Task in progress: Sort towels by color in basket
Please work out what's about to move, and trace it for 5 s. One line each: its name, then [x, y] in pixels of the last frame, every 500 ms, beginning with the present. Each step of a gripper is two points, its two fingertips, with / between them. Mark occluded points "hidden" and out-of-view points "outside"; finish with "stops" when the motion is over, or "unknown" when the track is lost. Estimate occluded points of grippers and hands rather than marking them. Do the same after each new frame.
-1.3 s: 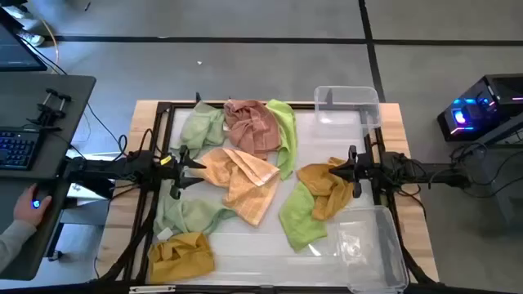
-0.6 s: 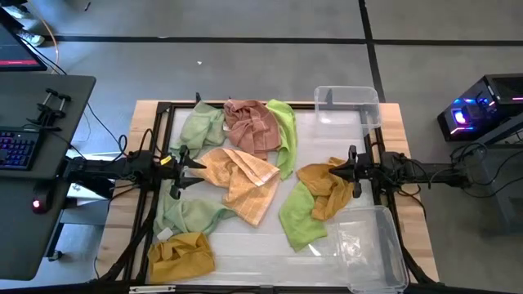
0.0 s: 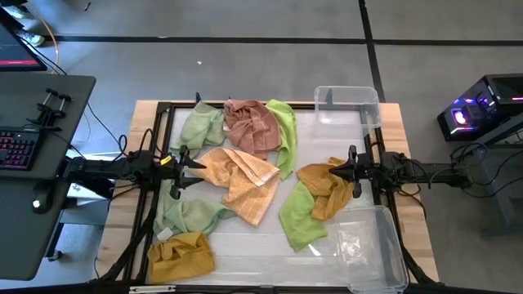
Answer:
mustard yellow towel: [328, 187] [328, 187] [328, 187] [328, 187] [328, 187] [328, 187] [328, 187] [330, 187] [330, 182] [351, 202] [369, 240]
right gripper: [329, 170]/[329, 171] [330, 165]/[330, 167] [331, 161]/[331, 162] [332, 156]/[332, 158] [336, 153]/[336, 155] [340, 161]/[335, 168] [340, 167]/[326, 179] [336, 171]/[327, 178] [336, 170]/[334, 172] [359, 188]/[359, 190] [369, 226]/[371, 229]

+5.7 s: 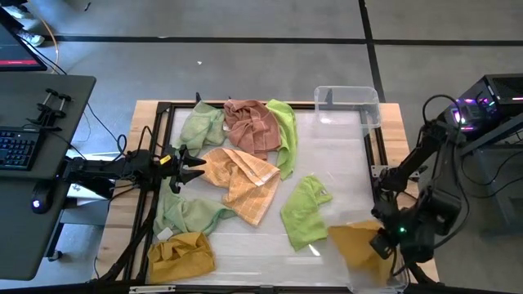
lime green towel: [306, 213] [306, 213] [306, 213] [306, 213] [306, 213] [306, 213] [307, 213] [305, 203] [316, 148] [338, 89] [338, 98]
right gripper: [370, 240]/[371, 243] [379, 230]/[381, 233] [358, 214]/[362, 221] [328, 193]/[333, 204] [314, 181]/[315, 199] [314, 188]/[316, 202] [317, 196]/[318, 199] [314, 187]/[315, 190] [323, 140]/[323, 143] [343, 92]/[342, 95] [342, 97]/[341, 100]

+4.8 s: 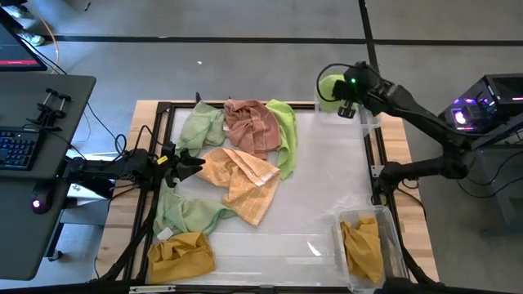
lime green towel: [336, 93] [341, 104] [345, 115] [343, 119] stops
lime green towel: [284, 136] [284, 136] [284, 136] [284, 136] [284, 136] [284, 136] [284, 136] [292, 146] [324, 115] [345, 93] [344, 103]
right gripper: [341, 95]/[340, 97] [343, 102]/[342, 104] [343, 107]/[343, 111] [322, 110]/[333, 122] [293, 127]/[296, 143] [290, 130]/[284, 145] [288, 133]/[283, 141] [292, 139]/[290, 143] [328, 112]/[327, 115] [354, 90]/[354, 93] [352, 96]/[351, 99]

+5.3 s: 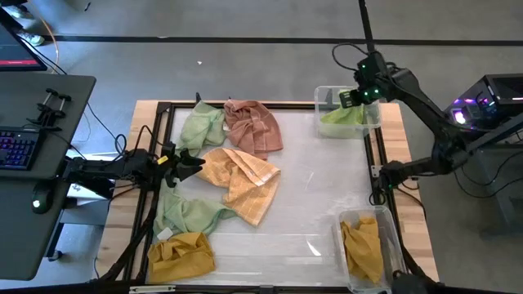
mustard yellow towel: [363, 249] [363, 249] [363, 249] [363, 249] [363, 249] [363, 249] [363, 249] [363, 249] [363, 249] [354, 246] [352, 246]
light orange checked towel: [241, 181] [241, 181] [241, 181] [241, 181] [241, 181] [249, 186] [258, 192] [301, 212] [352, 235] [344, 243] [339, 242]
large clear plastic bin: [370, 248] [370, 248] [370, 248] [370, 248] [370, 248] [370, 248] [370, 248] [370, 248] [370, 248] [361, 247] [358, 247]
right gripper: [348, 105]/[347, 107] [340, 100]/[347, 110] [288, 121]/[286, 129] [258, 157]/[254, 173] [256, 172]/[253, 188] [266, 177]/[264, 188] [278, 181]/[277, 184] [316, 200]/[316, 202] [360, 223]/[361, 226] [359, 232]/[360, 236] [352, 232]/[354, 236]

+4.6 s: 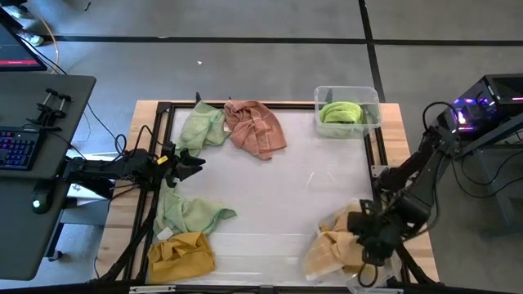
light orange checked towel: [339, 243] [340, 242] [340, 240] [350, 235] [356, 238] [355, 238] [353, 238] [353, 239] [353, 239] [356, 240] [360, 242]
right gripper: [356, 234]/[358, 237] [351, 232]/[353, 235] [346, 229]/[348, 234] [342, 230]/[345, 235] [332, 229]/[334, 234] [339, 230]/[341, 235] [346, 230]/[348, 236] [335, 228]/[339, 235] [323, 217]/[327, 222] [321, 208]/[324, 211] [324, 213]/[326, 216]

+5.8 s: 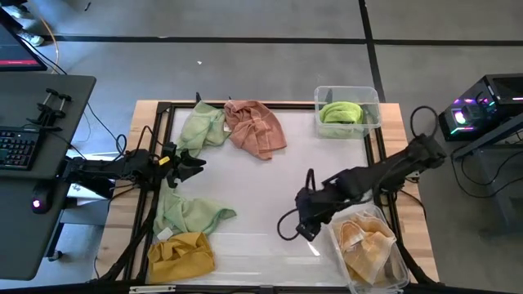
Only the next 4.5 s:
dusty pink towel: [255, 128] [255, 128] [255, 128] [255, 128] [255, 128] [260, 135] [266, 147] [276, 181] [279, 194] [276, 194]
right gripper: [328, 220]/[329, 224] [320, 216]/[322, 219] [302, 207]/[305, 211] [262, 142]/[257, 155] [260, 122]/[255, 139] [262, 135]/[259, 144] [266, 150]/[264, 154] [276, 176]/[274, 179] [279, 184]/[275, 189] [278, 179]/[269, 189]

